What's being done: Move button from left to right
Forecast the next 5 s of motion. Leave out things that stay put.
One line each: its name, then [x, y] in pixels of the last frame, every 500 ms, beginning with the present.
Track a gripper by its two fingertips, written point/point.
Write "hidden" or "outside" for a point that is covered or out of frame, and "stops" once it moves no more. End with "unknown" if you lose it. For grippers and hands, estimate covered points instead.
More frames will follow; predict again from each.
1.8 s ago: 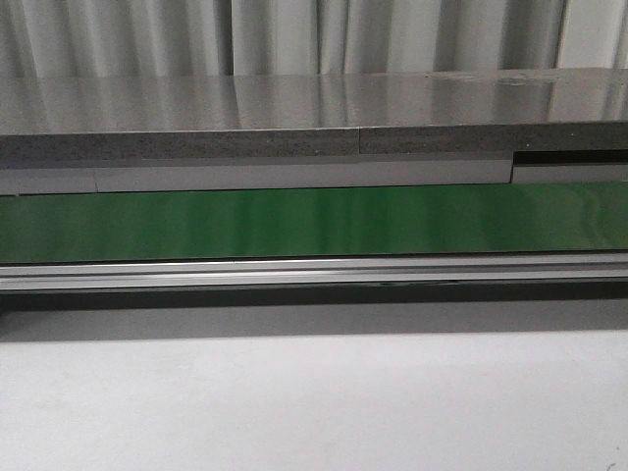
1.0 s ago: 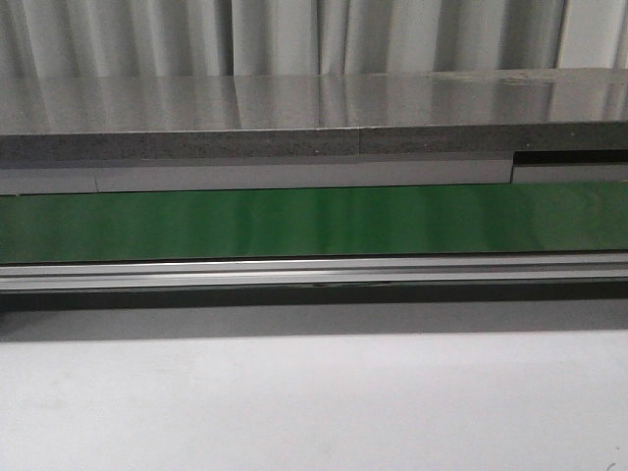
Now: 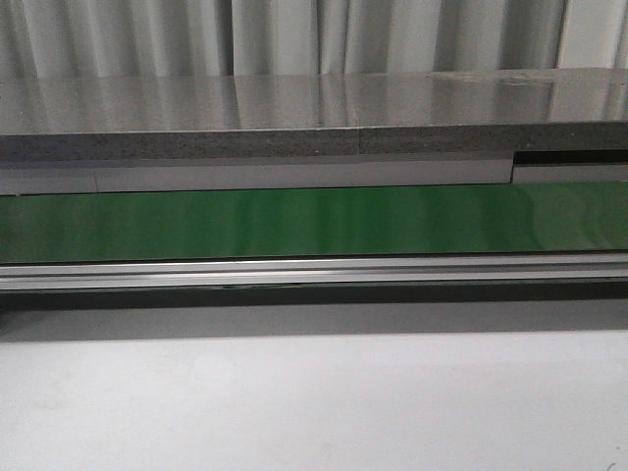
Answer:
black push button with yellow cap: hidden hidden hidden hidden [6, 214] [38, 216] [79, 215] [122, 214] [162, 213] [203, 212] [243, 211]

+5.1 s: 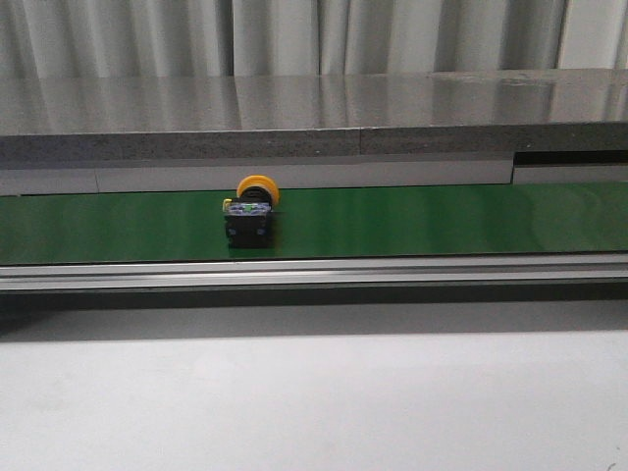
black push button with yellow cap: [251, 211] [294, 210] [338, 209] [379, 208] [420, 207] [464, 206] [505, 206] [519, 207] [529, 203] [609, 153] hidden
robot's right gripper: outside outside outside outside [622, 77]/outside [494, 148]/[568, 152] [475, 208]/[545, 210] [491, 223]/[532, 224] [498, 227]/[540, 227] [585, 159]/outside outside

